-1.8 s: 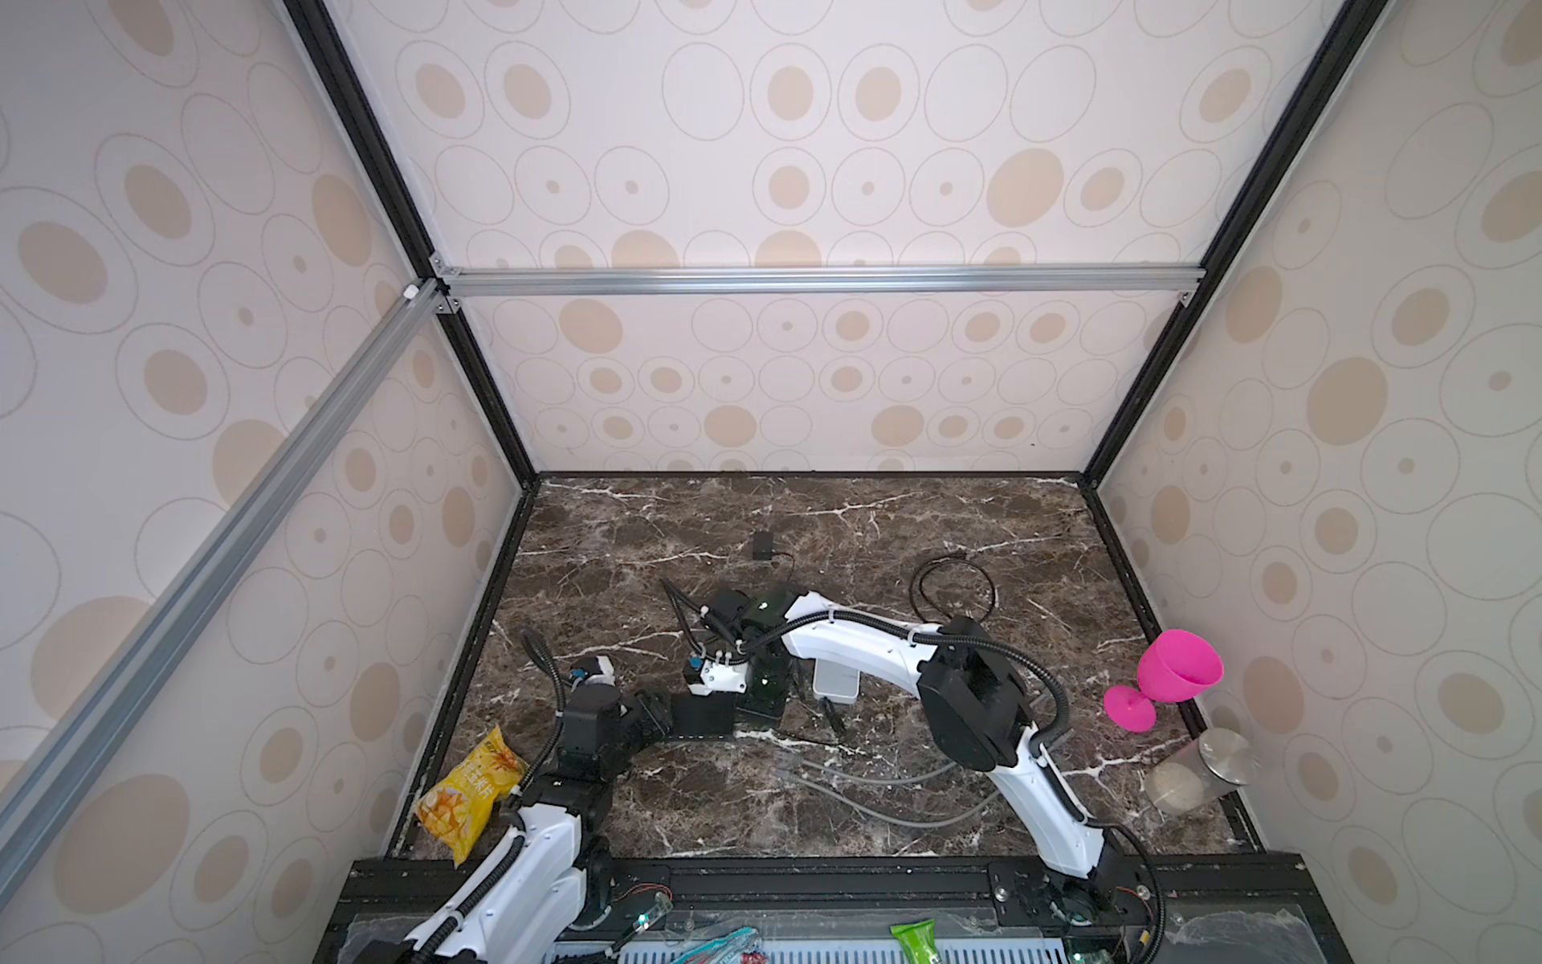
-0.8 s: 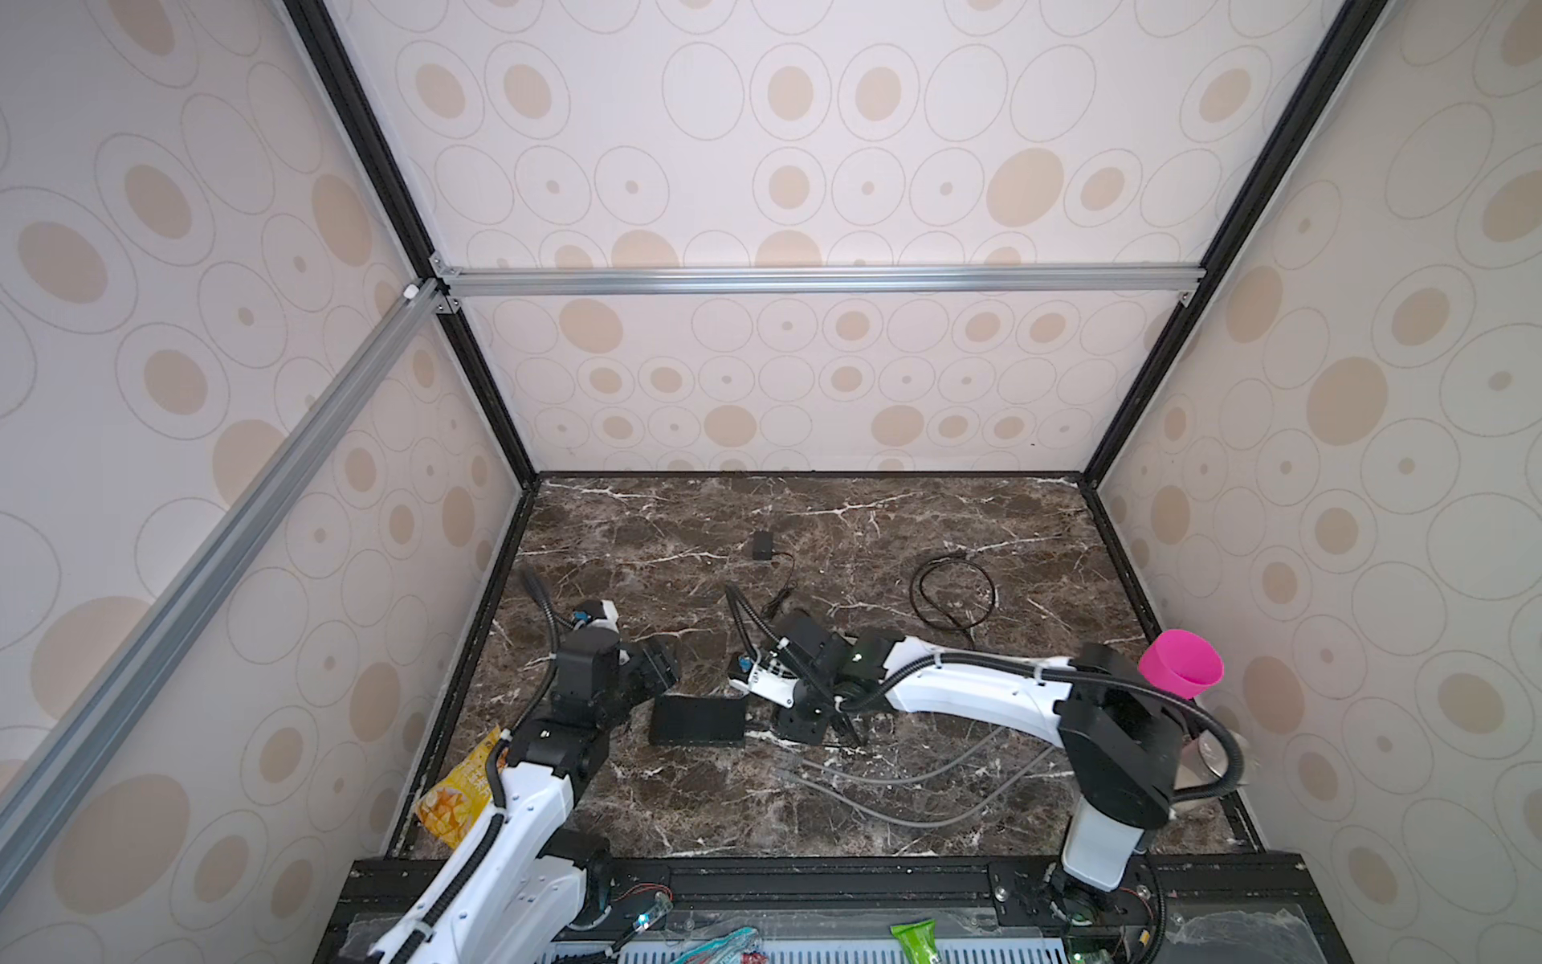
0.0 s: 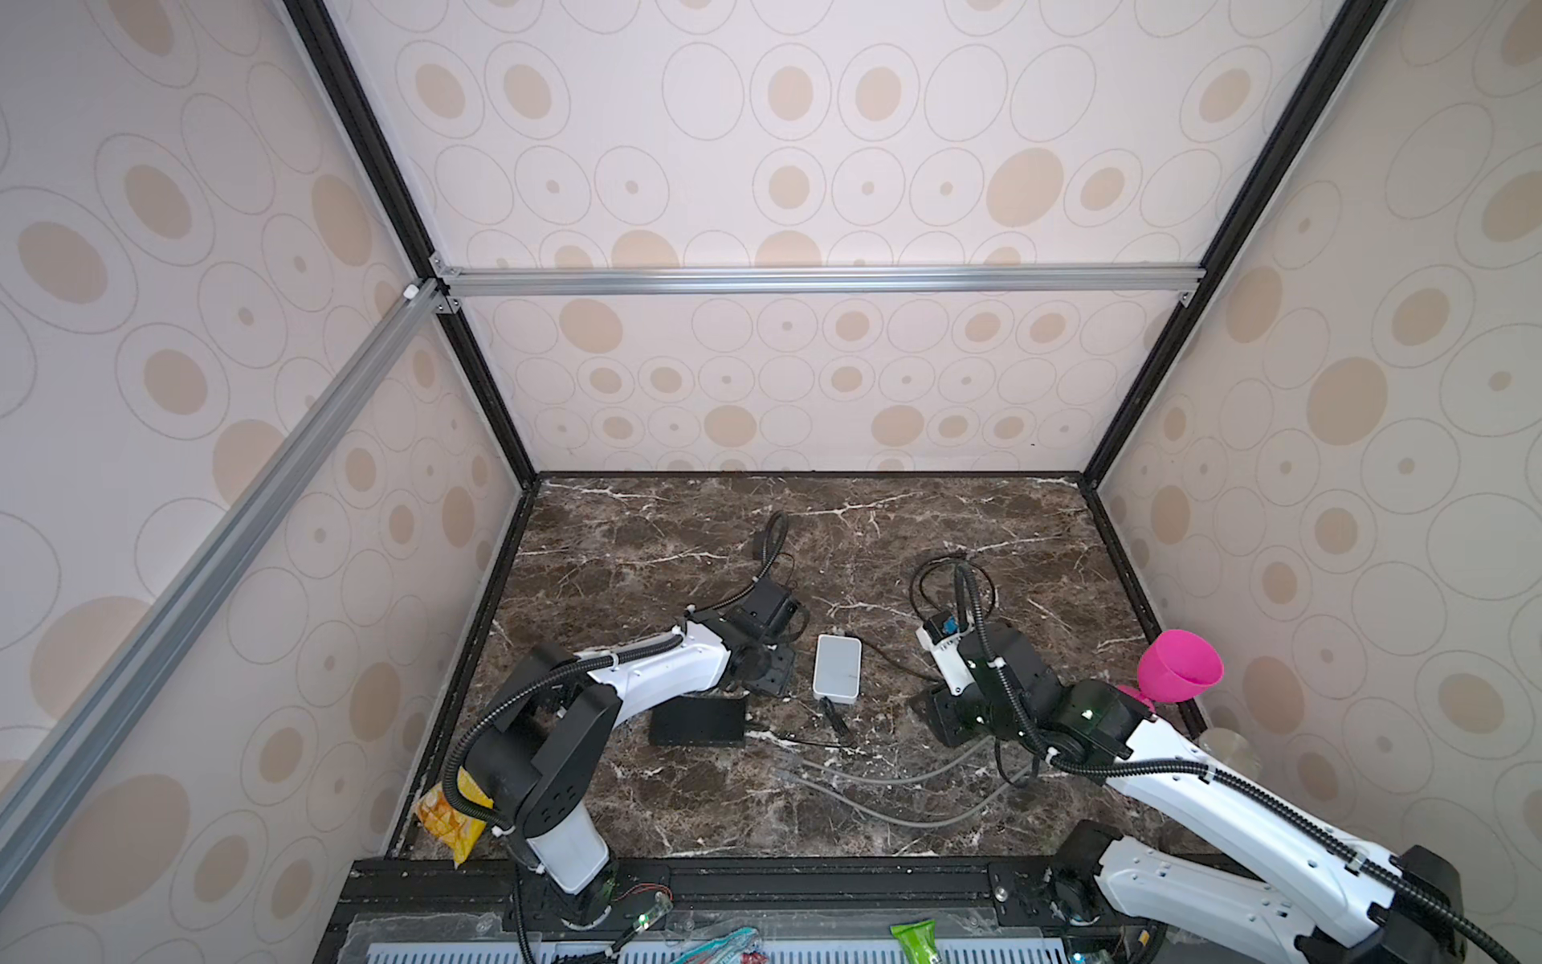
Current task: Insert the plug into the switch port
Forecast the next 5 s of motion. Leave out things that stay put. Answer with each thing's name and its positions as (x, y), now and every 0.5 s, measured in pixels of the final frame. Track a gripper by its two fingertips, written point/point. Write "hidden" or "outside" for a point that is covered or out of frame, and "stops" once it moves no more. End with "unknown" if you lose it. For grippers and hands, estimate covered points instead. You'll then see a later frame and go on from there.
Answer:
black power adapter: (771, 677) (769, 677) (728, 636) (663, 590) (633, 580) (606, 584) (600, 586) hidden (600, 586) stops
robot's left gripper: (750, 660)/(785, 672) (754, 673)/(773, 679) (715, 632)/(733, 634) (640, 590)/(659, 586) (617, 588)/(636, 583) (577, 588)/(614, 570) (602, 575)/(646, 546) (667, 622)/(705, 615) (667, 627)/(705, 634) (644, 625)/(687, 638) (640, 624)/(683, 634)
robot's right gripper: (913, 701)/(934, 690) (917, 707)/(938, 696) (919, 709)/(939, 699) (917, 712)/(938, 701) (916, 713)/(936, 702) (919, 722)/(944, 708) (877, 740)/(898, 722) (838, 748)/(852, 732) (815, 785)/(824, 769) (802, 783)/(810, 767) (800, 787)/(807, 771)

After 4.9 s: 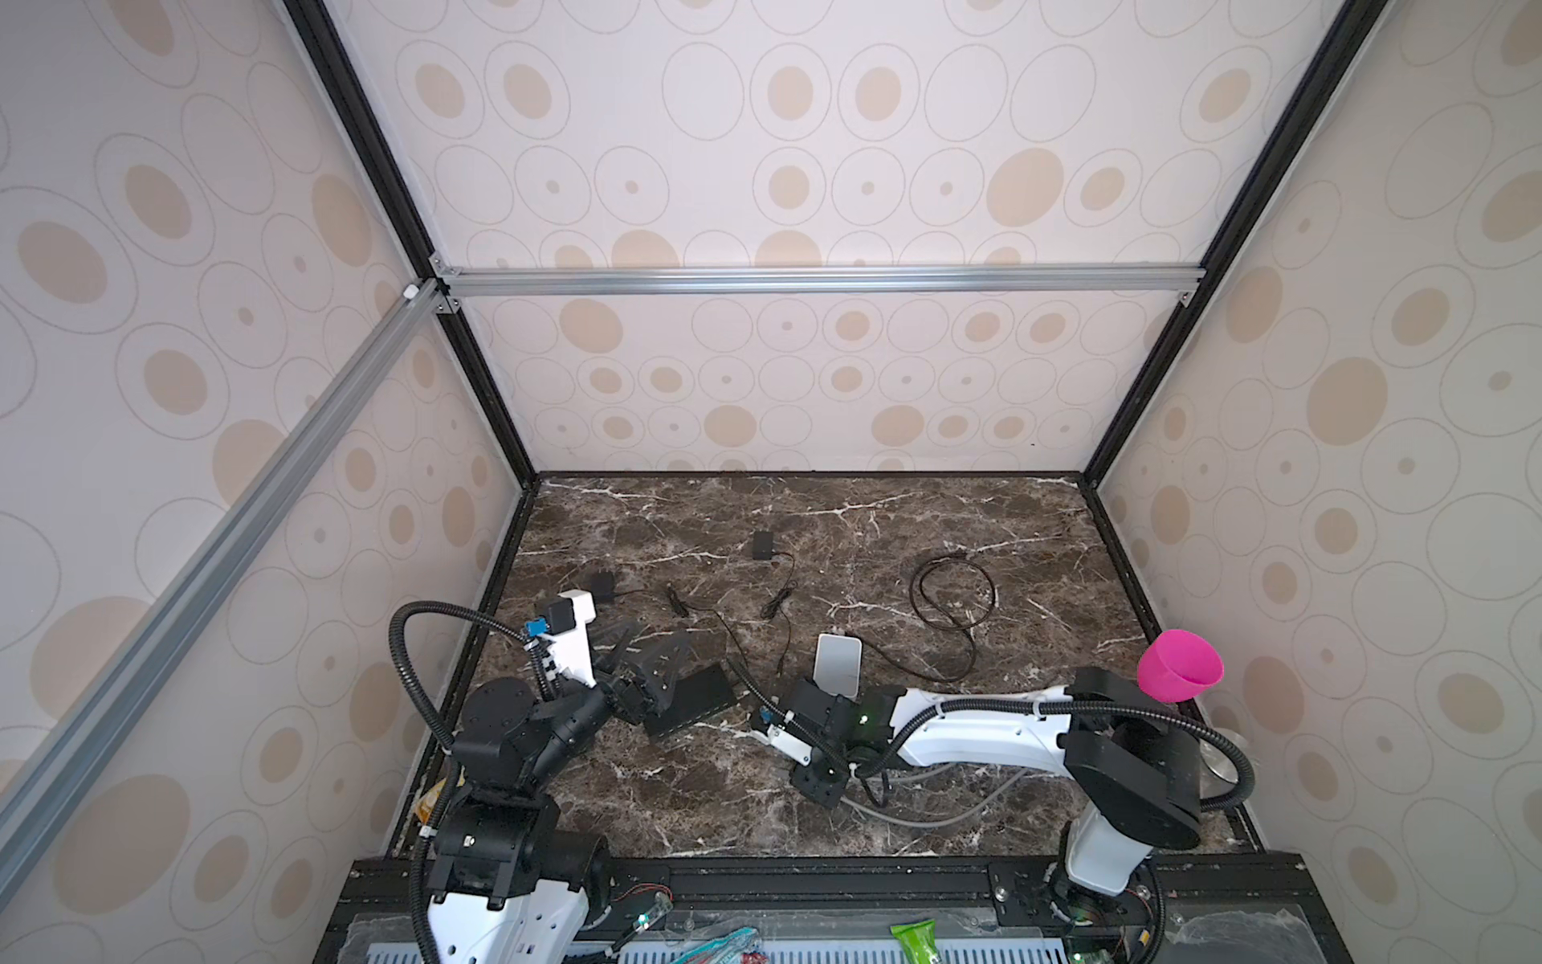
gray ethernet cable: (925, 819) (932, 823) (939, 826) (946, 831) (955, 839) (936, 837) (918, 832) (911, 829) (908, 826) stops
robot's left gripper: (640, 624)/(683, 634) (639, 623)/(682, 631) (642, 623)/(682, 618) (639, 660)/(677, 643) (653, 677)/(690, 660) (687, 718)/(721, 705) (690, 720)/(711, 711) stops
robot's right gripper: (800, 785)/(808, 770) (794, 782)/(797, 777) (795, 766)/(796, 763) (821, 770)/(823, 767) (830, 777)/(832, 774) (789, 782)/(791, 779) (754, 774)/(755, 771) (743, 773)/(745, 770) (741, 770)/(742, 767) (746, 763)/(747, 760) (760, 757)/(762, 754)

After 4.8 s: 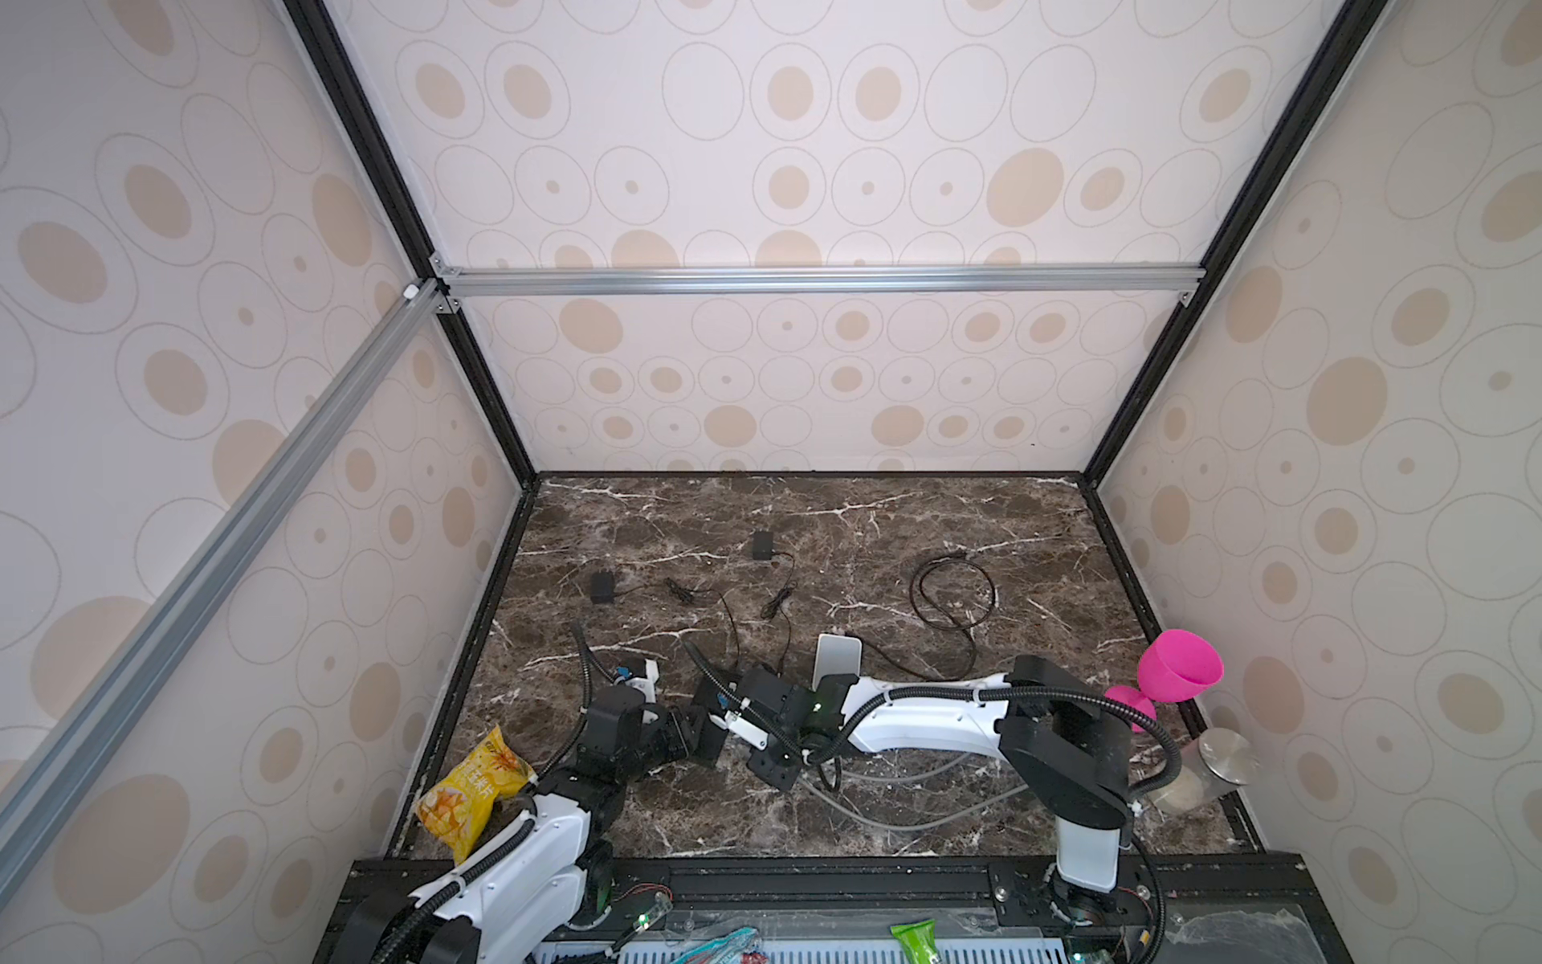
gray ethernet cable: (906, 822) (903, 810) (901, 807) (899, 807) (897, 806) (896, 803) (896, 797) (896, 793) (897, 789) stops
robot's right gripper: (761, 760)/(762, 757) (738, 734)/(740, 731) (752, 744)/(754, 741) (749, 747)/(750, 744) (747, 744)/(748, 741) (743, 744)/(744, 741) (744, 737)/(745, 734) (745, 734)/(746, 731) (746, 729)/(747, 726) stops

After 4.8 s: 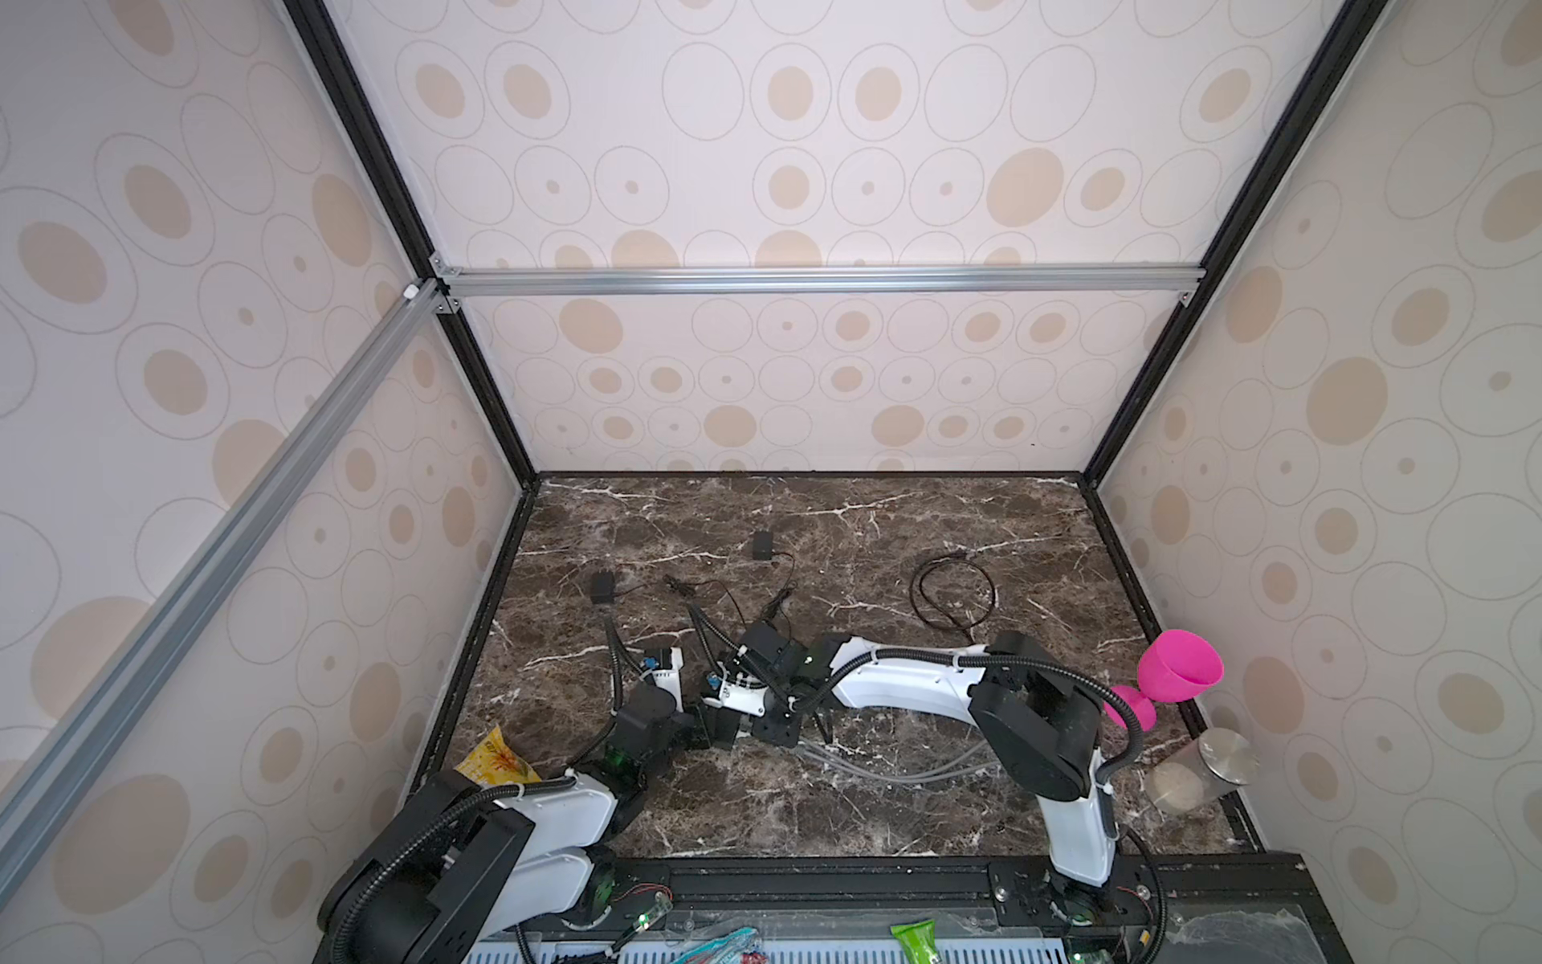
gray ethernet cable: (899, 781) (902, 772) (903, 766) (903, 766) (904, 766) (907, 766) (903, 778) (888, 806) (877, 830) stops
robot's left gripper: (712, 703)/(725, 701) (713, 703)/(726, 702) (710, 702)/(723, 700) (711, 701)/(723, 699) (712, 702)/(724, 700) (720, 705)/(732, 704) (714, 706)/(738, 701) (670, 615)/(697, 604) (665, 633)/(692, 623) (666, 643)/(693, 634) (682, 658)/(706, 652)
robot's right gripper: (753, 725)/(754, 723) (756, 723)/(756, 720) (754, 716)/(754, 714) (754, 717)/(754, 714) (755, 717)/(755, 714) (763, 723)/(764, 721) (763, 725)/(764, 722) (717, 748)/(719, 746) (733, 746)/(735, 745) (762, 754)/(778, 733) (808, 763)/(818, 747)

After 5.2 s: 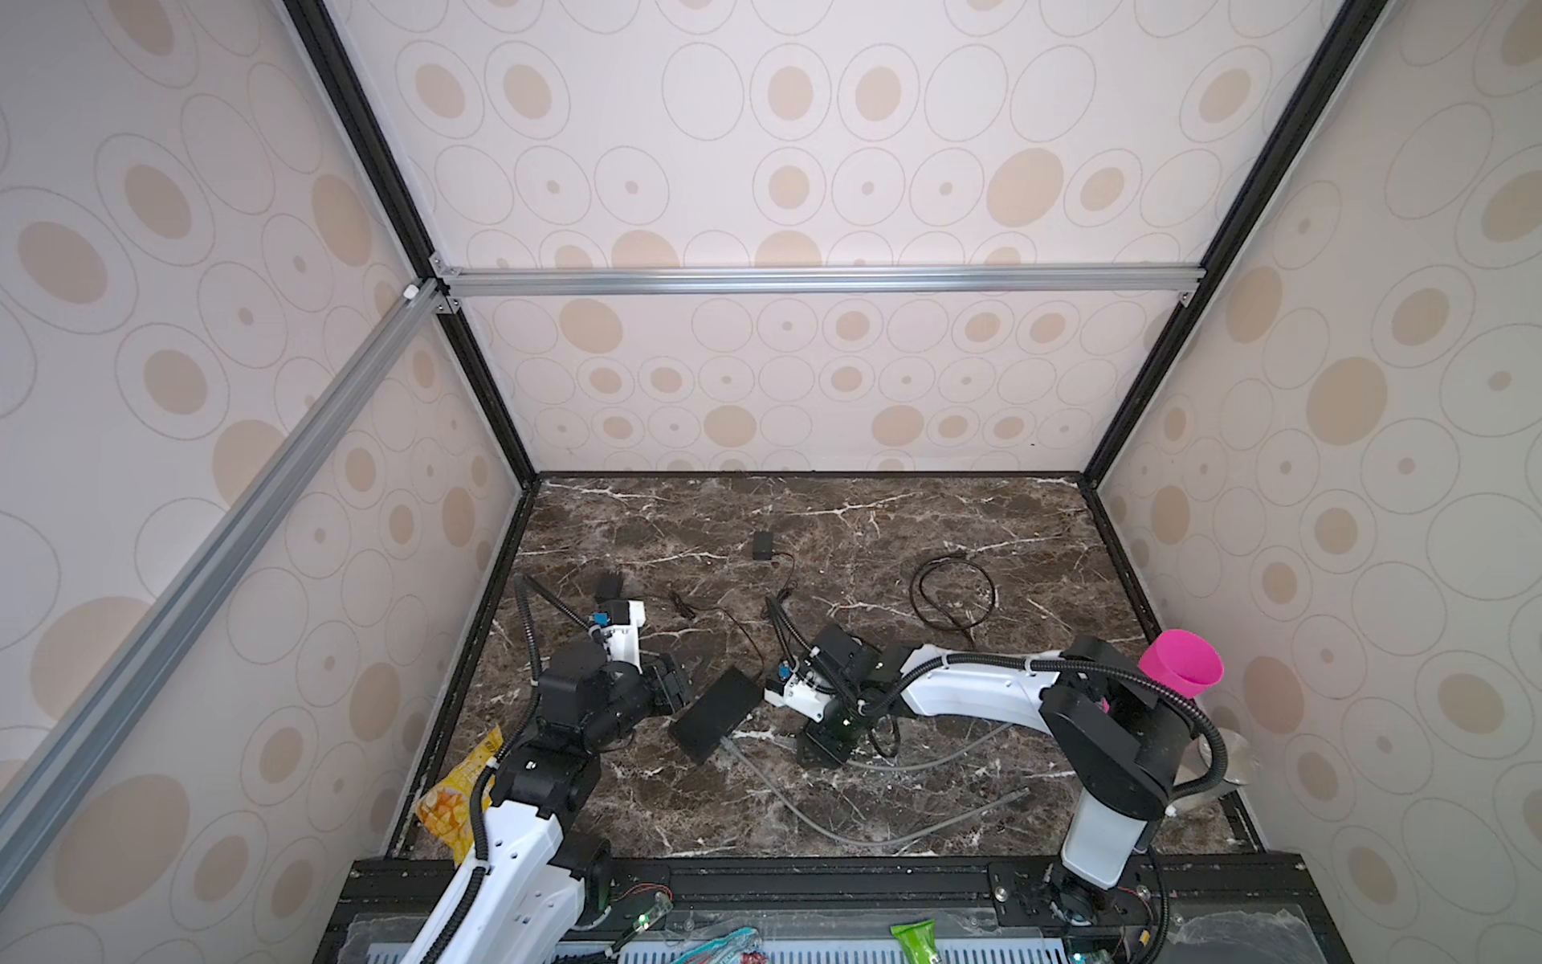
gray ethernet cable: (877, 839) (877, 839) (877, 839) (877, 839) (878, 838) (882, 832) (886, 828) (887, 824) (894, 818) (901, 812) (906, 807)
robot's left gripper: (685, 658)/(708, 653) (686, 659)/(709, 654) (682, 672)/(704, 663) (685, 687)/(705, 680) (697, 694)/(712, 690) (703, 699)/(718, 695) (707, 696)/(721, 693) (710, 691)/(724, 688) (719, 684)/(733, 682) (729, 678)/(742, 677) (738, 676)/(750, 676)
robot's right gripper: (800, 761)/(810, 745) (800, 752)/(801, 751) (808, 732)/(808, 730) (797, 733)/(798, 731) (767, 731)/(768, 730) (766, 733)/(767, 732) (769, 722)/(769, 722) (765, 726)/(765, 726) (772, 712)/(772, 712) (779, 701)/(779, 701) (784, 695)/(784, 695)

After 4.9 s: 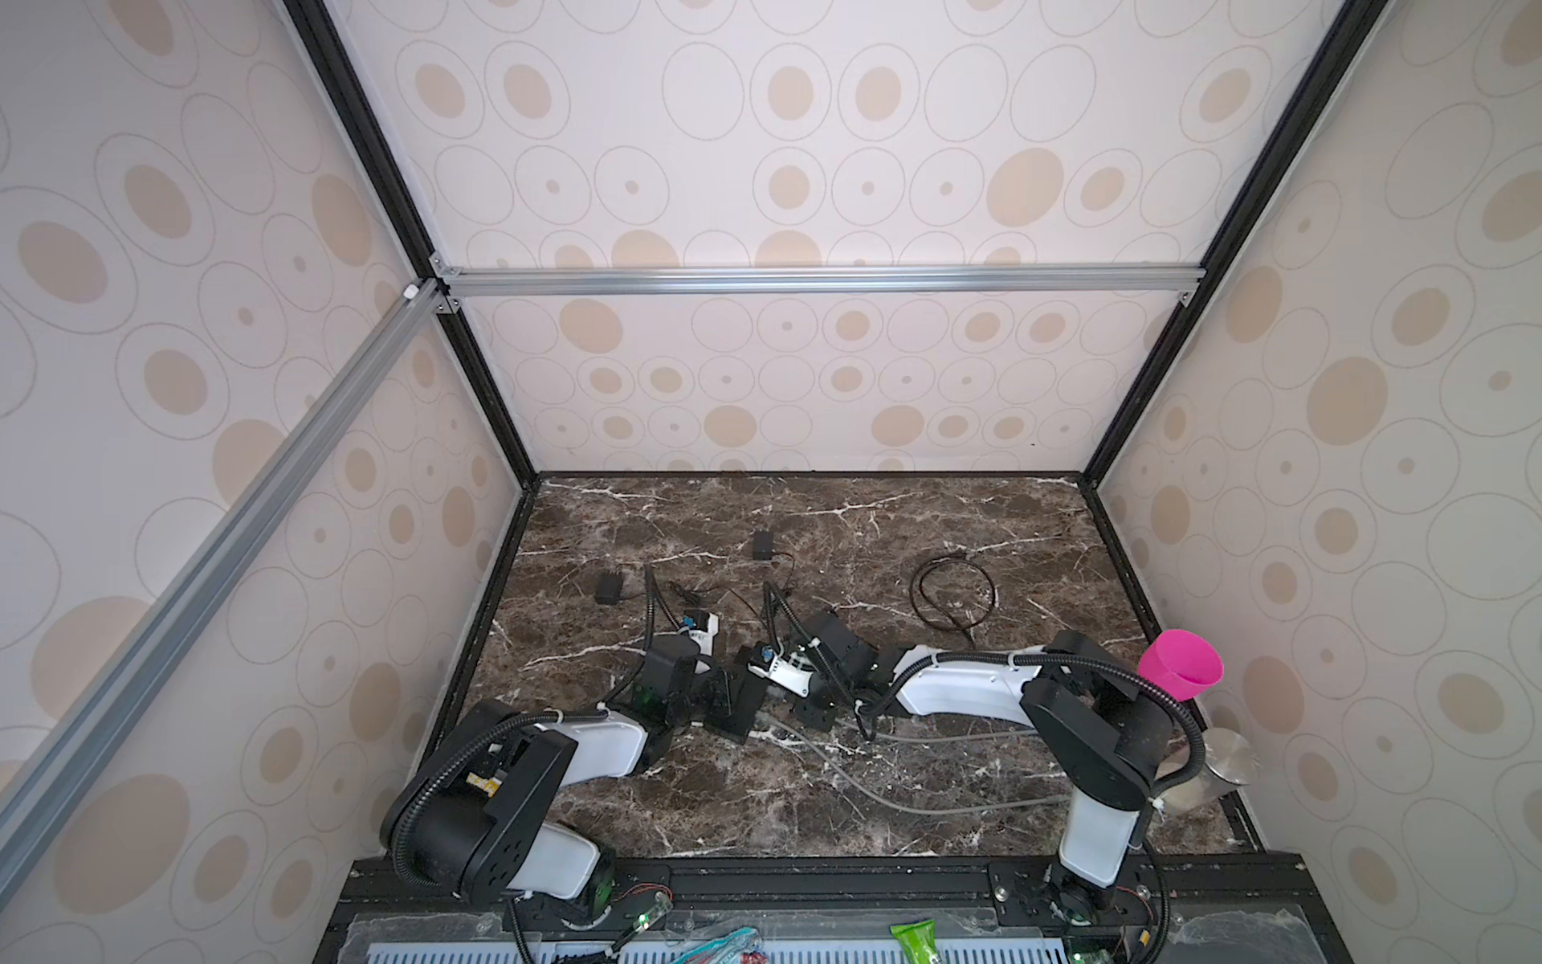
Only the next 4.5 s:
black network switch: (737, 694) (737, 694) (737, 699) (711, 707) (681, 708) stops
gray ethernet cable: (901, 740) (901, 740) (901, 742) (885, 744) (863, 744) (854, 747) stops
gray ethernet cable: (906, 807) (906, 807) (903, 812) (884, 813) (857, 811) stops
robot's left gripper: (737, 676)/(750, 676) (735, 676)/(749, 676) (736, 665)/(767, 665) (676, 587)/(718, 583) (657, 625)/(699, 624) (661, 624)/(701, 625) (657, 618)/(698, 624) (663, 618)/(703, 625) (658, 617)/(697, 619) (652, 615)/(692, 618)
robot's right gripper: (784, 695)/(784, 695) (783, 696)/(783, 696) (785, 708)/(785, 708) (763, 709)/(763, 709) (718, 725)/(723, 719) (767, 685)/(789, 665) (790, 662)/(815, 650) (811, 646)/(837, 640) (815, 671)/(839, 660) (803, 662)/(821, 654)

